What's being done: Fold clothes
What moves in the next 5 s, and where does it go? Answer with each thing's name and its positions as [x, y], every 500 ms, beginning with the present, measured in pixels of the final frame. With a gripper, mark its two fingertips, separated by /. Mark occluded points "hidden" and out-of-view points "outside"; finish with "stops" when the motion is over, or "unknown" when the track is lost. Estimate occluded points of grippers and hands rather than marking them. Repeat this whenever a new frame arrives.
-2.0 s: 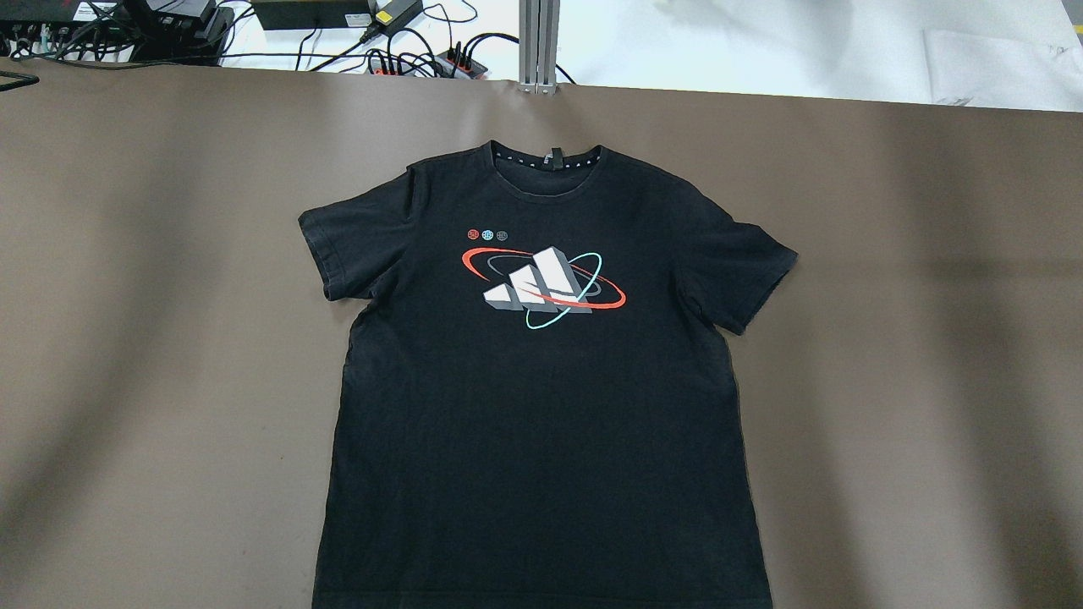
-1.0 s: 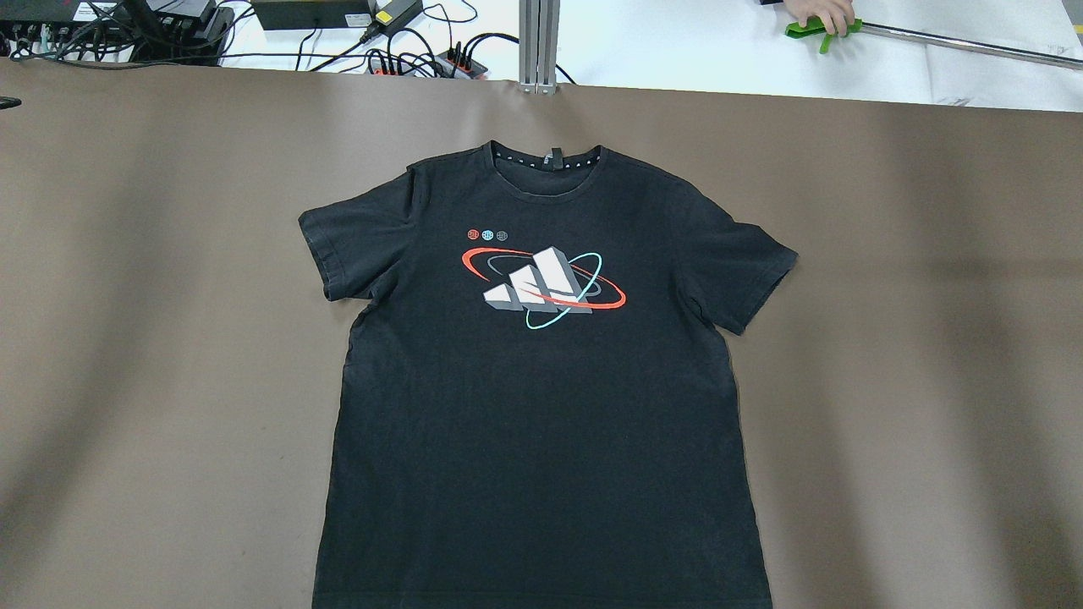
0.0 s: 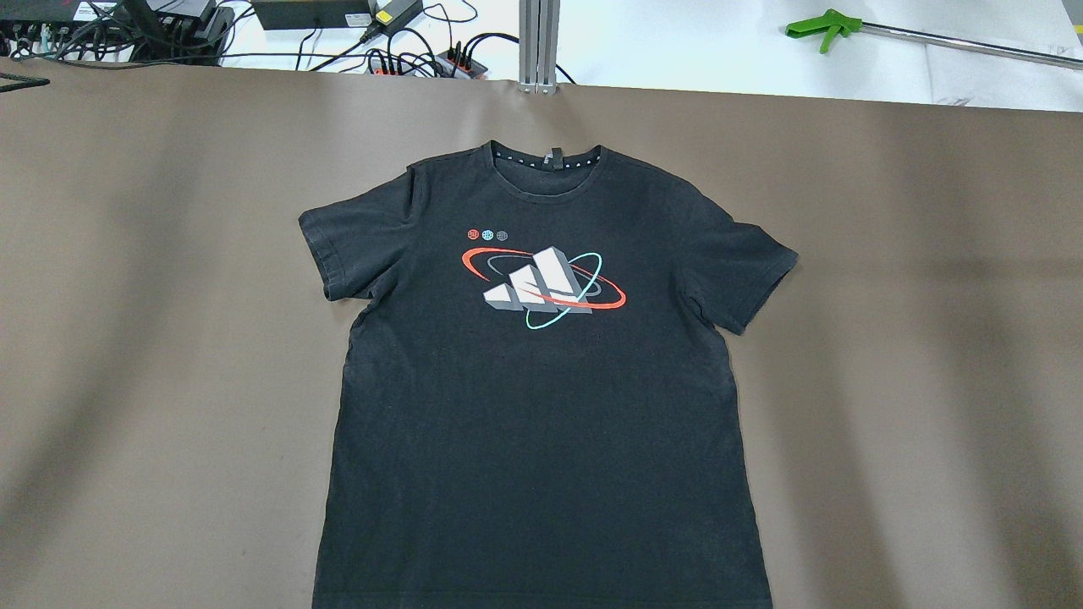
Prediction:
robot's left gripper: outside [15, 90]/[83, 116] [121, 94]/[182, 111] [149, 104]/[208, 117] [183, 116]/[239, 125] [211, 120]/[265, 127] [216, 118]/[270, 124] [218, 116]/[272, 123] [219, 114]/[273, 121] [216, 117]/[270, 124] [213, 124]/[267, 130]
robot's right gripper: outside outside [998, 194]/[1059, 175] [861, 223]/[914, 213] [795, 245]/[847, 236] [785, 251]/[836, 243] [780, 256]/[819, 252] [787, 256]/[793, 255] [776, 244]/[782, 243] [724, 216]/[731, 215] [639, 186]/[646, 185]

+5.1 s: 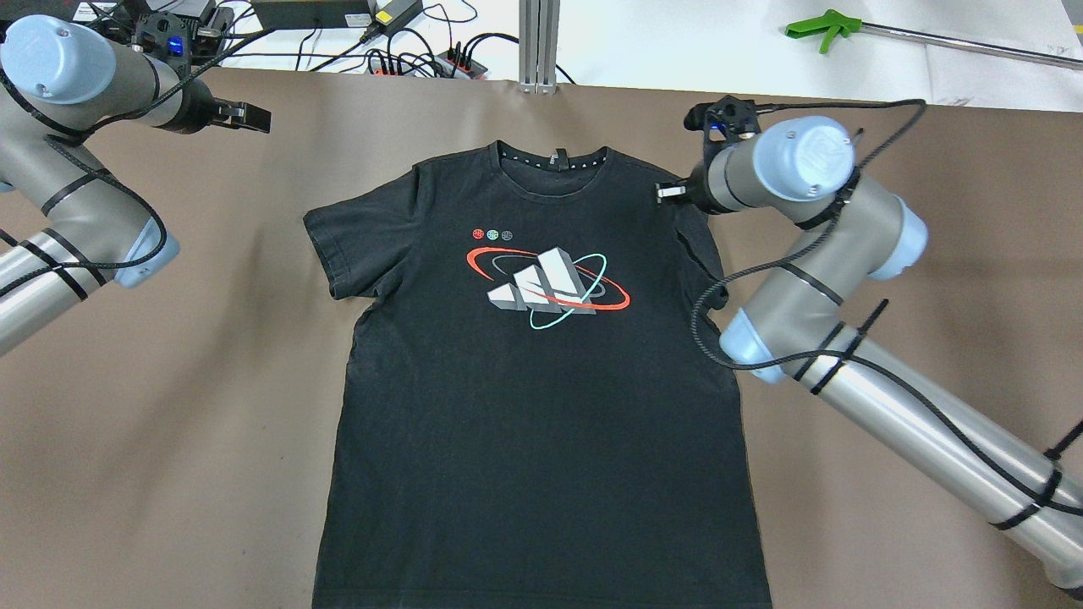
robot's left gripper: [214, 126]/[267, 133] [219, 129]/[272, 136] [241, 128]/[293, 134] [280, 172]/[329, 178] [288, 208]/[336, 217] [296, 218]/[339, 228] [323, 217]/[334, 220] [342, 199]/[344, 199] [382, 191]/[384, 191] [479, 196]/[480, 196] [483, 207]/[493, 206]
robot's right gripper: [627, 185]/[634, 185] [609, 199]/[618, 197] [592, 198]/[645, 191] [608, 179]/[662, 174] [617, 180]/[670, 176] [623, 185]/[677, 180] [623, 185]/[677, 180] [626, 186]/[679, 182] [628, 188]/[682, 183] [634, 192]/[687, 187] [636, 196]/[689, 192]

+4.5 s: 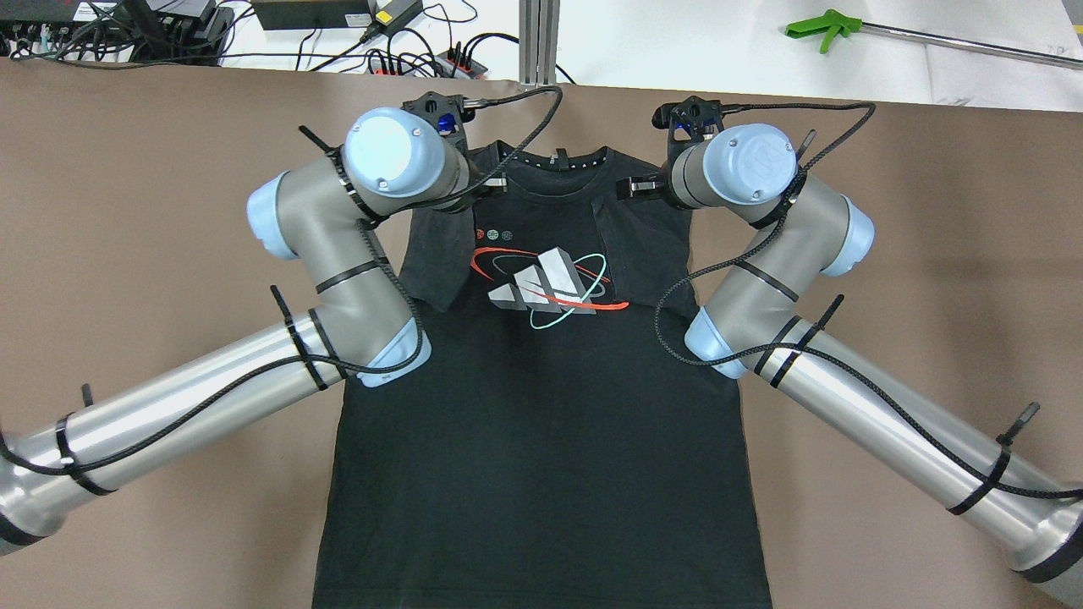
robot's left gripper: [482, 195]/[483, 195] [482, 208]/[494, 206] [474, 194]/[529, 185] [396, 217]/[451, 205] [344, 236]/[400, 223] [343, 234]/[399, 222] stops
robot's right gripper: [634, 192]/[688, 188] [636, 196]/[689, 192] [636, 198]/[690, 193] [652, 236]/[706, 233] [622, 245]/[675, 239] [607, 285]/[655, 273] [608, 300]/[645, 290] [621, 296]/[630, 294] stops

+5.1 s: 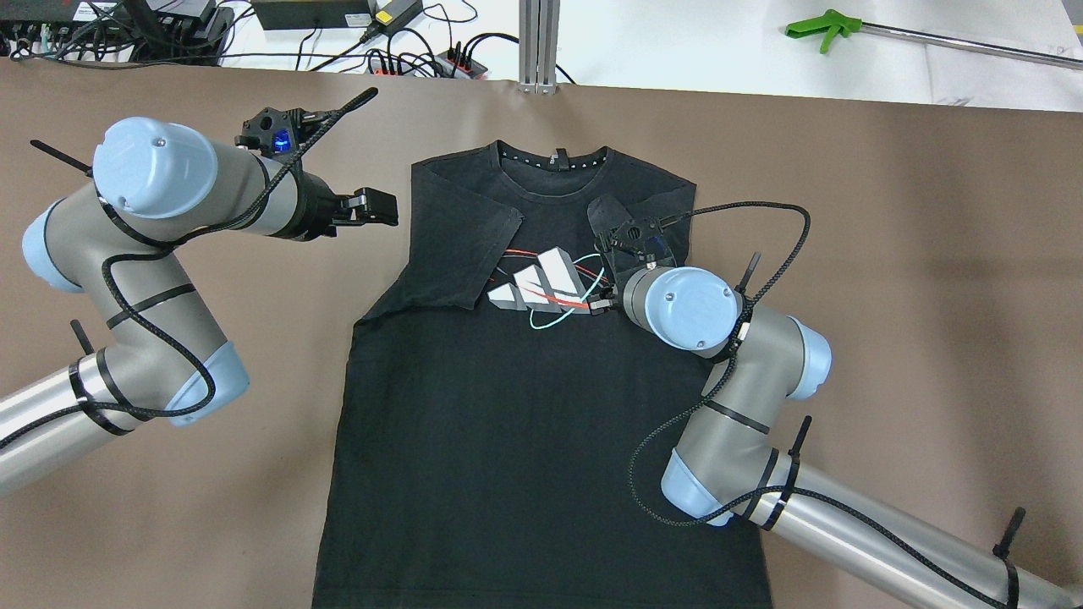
robot's left gripper: [338, 229]/[394, 218] [338, 229]/[393, 217] [339, 228]/[395, 216] [340, 227]/[396, 215] [339, 224]/[395, 213] [302, 254]/[357, 242] [267, 316]/[317, 298] [294, 418]/[345, 404] [296, 434]/[347, 421] stops
robot's right gripper: [625, 290]/[626, 290] [628, 292]/[629, 291] [632, 294]/[634, 293] [628, 301]/[640, 297] [620, 296]/[673, 280] [699, 316]/[754, 304] [777, 384]/[832, 382] [821, 455]/[867, 461] [785, 529]/[829, 531] [752, 582]/[798, 581] outside/[786, 606]

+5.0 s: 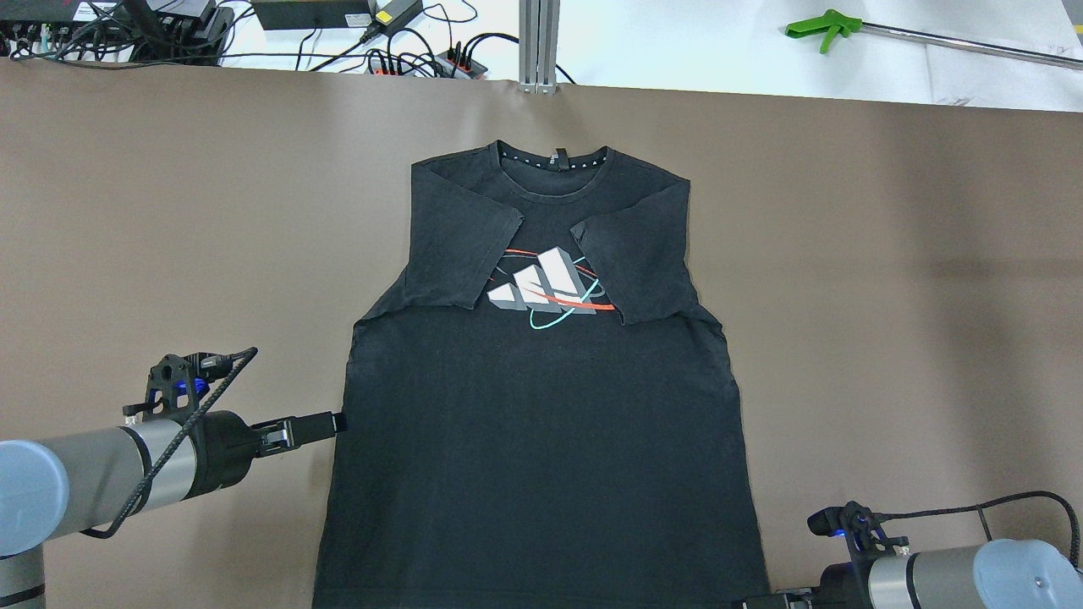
black printed t-shirt: [545, 389] [545, 389] [545, 389] [545, 389] [545, 389] [545, 389] [545, 389] [546, 391] [547, 394] [547, 418] [547, 449]
robot's left gripper: [293, 432]/[345, 419] [289, 430]/[341, 417] [288, 434]/[340, 422] [305, 506]/[358, 498] [311, 569]/[365, 566] [305, 582]/[360, 581] [317, 588]/[357, 587] [355, 591]/[357, 591] [359, 584]/[361, 584] outside outside
robot's right gripper: outside/[786, 606] [745, 606]/[762, 605] [751, 603]/[752, 603] [749, 602]/[750, 602] [748, 598]/[749, 598] [747, 596]/[749, 596] [748, 592]/[749, 591] [748, 586]/[750, 586] [773, 560]/[774, 560] [803, 582]/[804, 582] outside

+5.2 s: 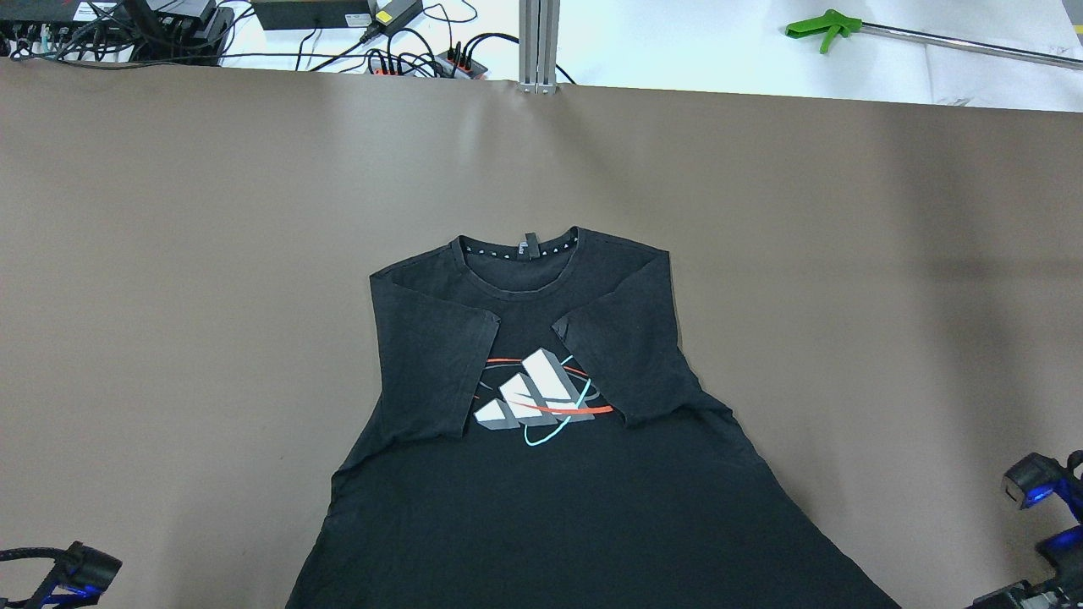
black printed t-shirt: [548, 467] [539, 470] [532, 430] [530, 409] [530, 395] [528, 382] stops
robot's left gripper: outside outside [266, 480]/[267, 480] [314, 330]/[315, 329] [325, 282]/[326, 281] [332, 273]/[333, 272] [323, 278]/[324, 277] [339, 269]/[340, 268] [335, 269]/[345, 261] [306, 267]/[338, 240] [303, 257]/[336, 229]
robot's right gripper: outside [842, 546]/[842, 546] [805, 423]/[806, 424] [763, 354]/[764, 355] [746, 302]/[747, 303] [740, 278]/[741, 279] [744, 279]/[745, 280] [728, 269]/[729, 270] [722, 269]/[729, 274] [720, 262]/[754, 289] [717, 346]/[756, 372]

